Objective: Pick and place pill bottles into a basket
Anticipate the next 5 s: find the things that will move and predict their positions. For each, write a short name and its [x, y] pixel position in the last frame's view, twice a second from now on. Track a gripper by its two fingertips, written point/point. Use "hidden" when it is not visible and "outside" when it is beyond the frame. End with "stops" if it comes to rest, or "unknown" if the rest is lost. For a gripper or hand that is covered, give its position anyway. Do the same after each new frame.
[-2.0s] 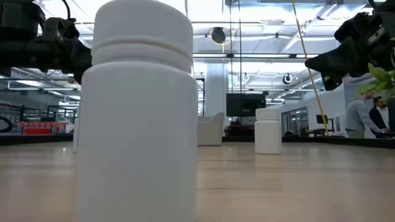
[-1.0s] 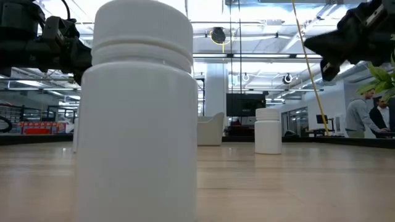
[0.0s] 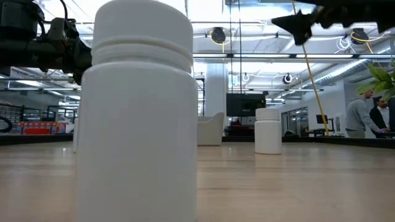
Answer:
white pill bottle: [268, 131] [268, 131] [268, 131] [268, 131] [268, 131] [268, 131] [267, 130] [260, 123] [238, 68] [228, 11] [221, 0]
robot's right gripper: outside/[270, 18] [259, 17]/[250, 34] [258, 64]/[252, 74] [262, 94]/[257, 100] [269, 109]/[264, 114] [274, 120]/[268, 122] [269, 118]/[265, 120] [264, 114]/[261, 116] [238, 54]/[238, 57] outside outside

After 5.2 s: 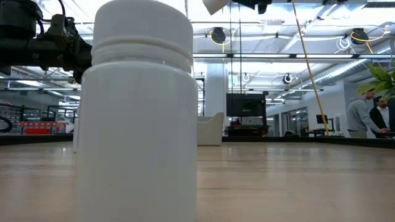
white pill bottle: [217, 1] [197, 29] [190, 56] [191, 85] [195, 112] [197, 125] hidden hidden hidden hidden hidden
robot's right gripper: outside [199, 20]/[202, 24] [190, 47]/[194, 50] [194, 81]/[198, 83] [197, 104]/[201, 105] [199, 113]/[203, 114] [198, 123]/[202, 124] [197, 124]/[202, 125] [198, 122]/[203, 123] [192, 91]/[197, 94] [189, 12]/[192, 24]

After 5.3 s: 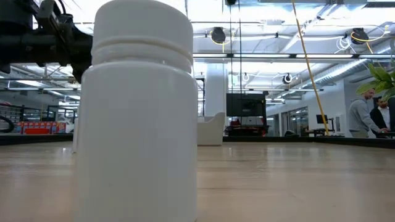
robot's left gripper: [117, 55]/[115, 47] [112, 35]/[97, 12] [112, 53]/[103, 33] [116, 50]/[115, 37] [109, 82]/[109, 74] [108, 96]/[114, 88] [107, 115]/[114, 110] [112, 114]/[118, 108] [108, 115]/[113, 109] [108, 123]/[112, 120] [110, 123]/[112, 121]

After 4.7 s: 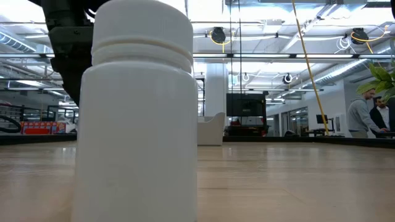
robot's left gripper: [107, 124]/[110, 121] [112, 122]/[113, 121] [132, 101]/[133, 101] [134, 13]/[134, 5] outside outside [159, 42]/[163, 38] [173, 67]/[177, 64] [172, 93]/[176, 92] stops

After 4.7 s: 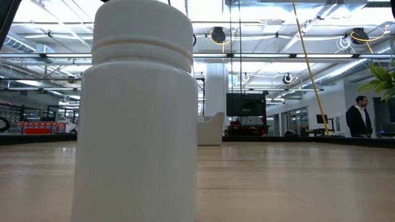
robot's left gripper: [171, 91]/[173, 90] [166, 92]/[168, 91] [173, 58]/[175, 54] [161, 4]/outside outside outside outside outside outside stops

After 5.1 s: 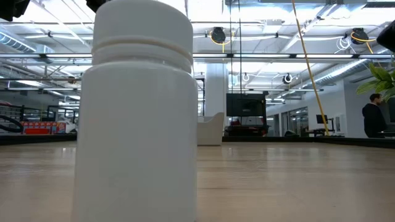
white pill bottle: hidden hidden hidden [346, 46] [289, 18] [232, 2] [210, 8] [202, 23] hidden hidden hidden
robot's right gripper: outside outside outside outside/[383, 100] outside/[274, 1] outside outside [199, 15]/[203, 18] [182, 36]/[185, 39] [180, 75]/[184, 77] [179, 89]/[182, 92]

